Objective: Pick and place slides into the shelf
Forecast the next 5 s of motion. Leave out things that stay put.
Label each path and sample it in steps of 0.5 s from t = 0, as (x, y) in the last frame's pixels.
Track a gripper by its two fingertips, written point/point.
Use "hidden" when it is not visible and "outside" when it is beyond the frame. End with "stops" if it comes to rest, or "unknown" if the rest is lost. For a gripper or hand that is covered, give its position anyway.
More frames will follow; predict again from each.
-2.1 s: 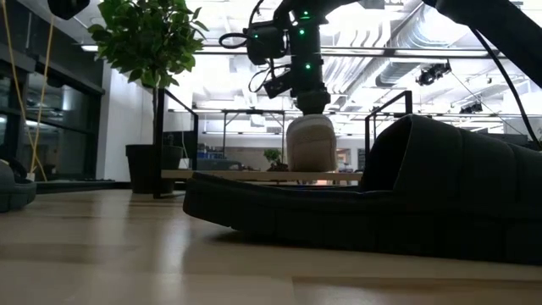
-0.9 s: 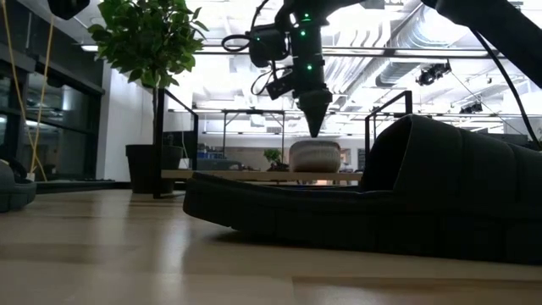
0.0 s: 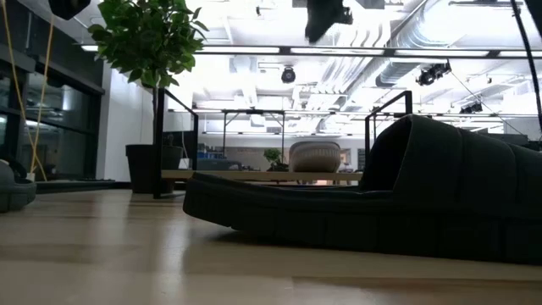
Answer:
robot's right gripper: (308, 36)/(311, 41) outside/(356, 0) outside (508, 9)/(519, 21) (513, 71)/(526, 78) outside outside outside outside outside outside

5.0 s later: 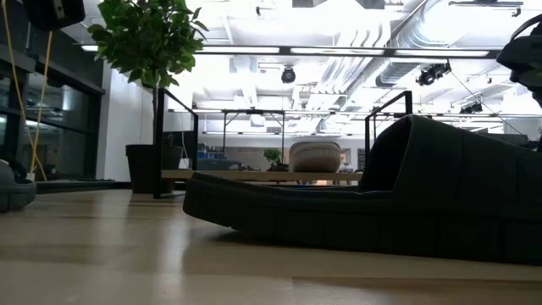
white slide sandal: hidden (529, 152) (508, 106) (441, 44) (336, 47) (316, 109) (337, 108) (345, 111) (352, 113) (360, 115) (360, 119)
robot's right gripper: outside (540, 147)/(540, 148) (513, 86)/(513, 86) (398, 16)/(398, 16) (299, 31)/(299, 31) (285, 99)/(285, 99) (304, 103)/(304, 103) (317, 109)/(317, 109) (325, 112)/(325, 112) (330, 114)/(330, 114) (333, 116)/(333, 116)

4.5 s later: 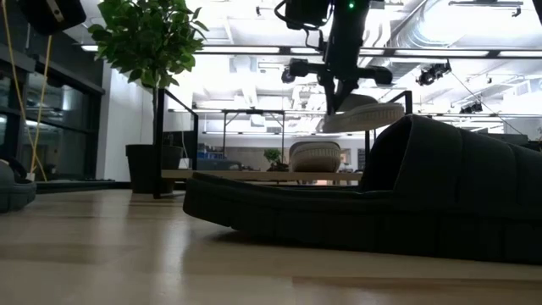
white slide sandal: (360, 115) (360, 119) (359, 122) (361, 125) (367, 128) (369, 130) (369, 133) (367, 137) (366, 141) (364, 144) (359, 145)
robot's right gripper: (330, 114)/(330, 114) (333, 116)/(333, 116) (333, 116)/(334, 116) (331, 117)/(338, 118) (338, 118)/(345, 118) (339, 121)/(346, 122) stops

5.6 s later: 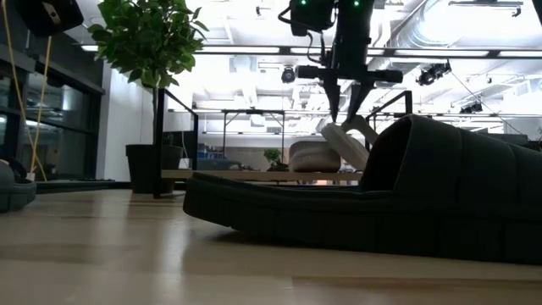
robot's right gripper: (334, 123)/(347, 123) (305, 88)/(317, 92) (327, 64)/(341, 69) (322, 96)/(333, 98) (319, 10)/(331, 22) (358, 58)/(365, 61) (320, 102)/(328, 101) (306, 145)/(327, 136) (319, 154)/(338, 142) (338, 150)/(351, 138) (314, 77)/(331, 73)

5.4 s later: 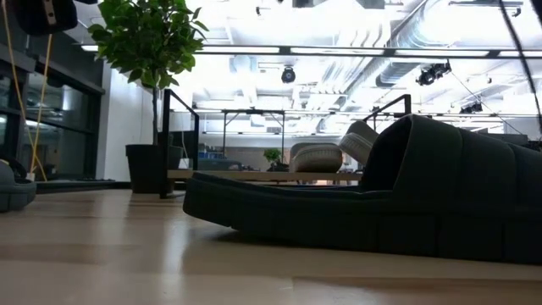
robot's left gripper: outside outside outside outside (120, 3)/(120, 2) (114, 3)/(114, 2) (113, 3)/(113, 2) (113, 3)/(113, 2) (108, 2)/(108, 1) stops
robot's right gripper: (279, 5)/(296, 11) (295, 56)/(306, 61) (306, 100)/(314, 102) (314, 110)/(320, 116) (307, 127)/(312, 132) (307, 143)/(311, 149) (309, 143)/(312, 149) (309, 142)/(312, 148) (308, 149)/(311, 155) (304, 146)/(307, 153) (288, 145)/(291, 150)

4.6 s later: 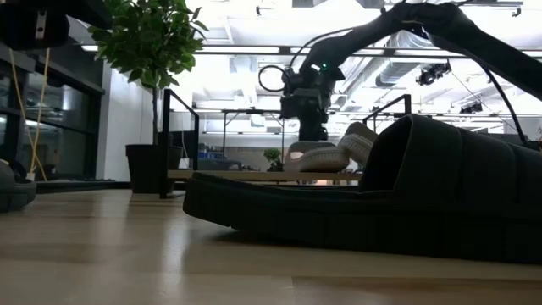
robot's left gripper: (108, 2)/(108, 1) (106, 6)/(107, 5) (106, 9)/(106, 8) (105, 8)/(106, 8) (92, 8)/(92, 7) (53, 16)/(53, 15) (22, 16)/(21, 15) outside outside outside outside
robot's right gripper: (299, 145)/(302, 152) (286, 141)/(288, 145) (293, 125)/(294, 124) (298, 122)/(299, 119) (301, 117)/(303, 112) (287, 105)/(294, 99) (263, 80)/(281, 80) (267, 114)/(285, 116) (282, 142)/(299, 141) (278, 147)/(295, 146) (271, 146)/(288, 145)

